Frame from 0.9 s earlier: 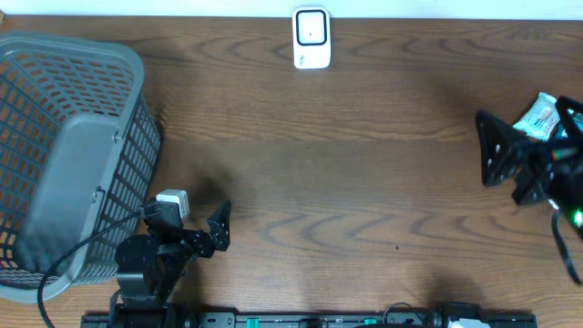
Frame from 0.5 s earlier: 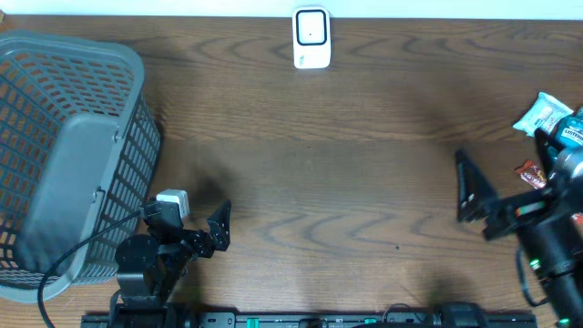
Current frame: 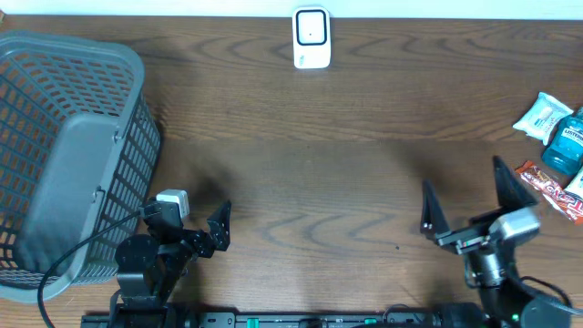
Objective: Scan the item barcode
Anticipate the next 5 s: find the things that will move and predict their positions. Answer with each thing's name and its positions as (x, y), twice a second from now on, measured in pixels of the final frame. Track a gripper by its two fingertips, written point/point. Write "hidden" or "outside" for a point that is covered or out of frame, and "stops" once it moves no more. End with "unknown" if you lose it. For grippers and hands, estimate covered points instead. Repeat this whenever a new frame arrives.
robot's left gripper: (186, 198)/(228, 202) (186, 198)/(228, 202) (186, 198)/(228, 202) (186, 198)/(228, 202) (186, 198)/(228, 202) (172, 174)/(219, 182) (177, 181)/(225, 193) (163, 184)/(211, 189) (159, 185)/(208, 188) (152, 186)/(201, 186) (152, 187)/(201, 186)
robot's right gripper: (429, 180)/(493, 158) (415, 183)/(472, 169) (413, 188)/(463, 182) stops

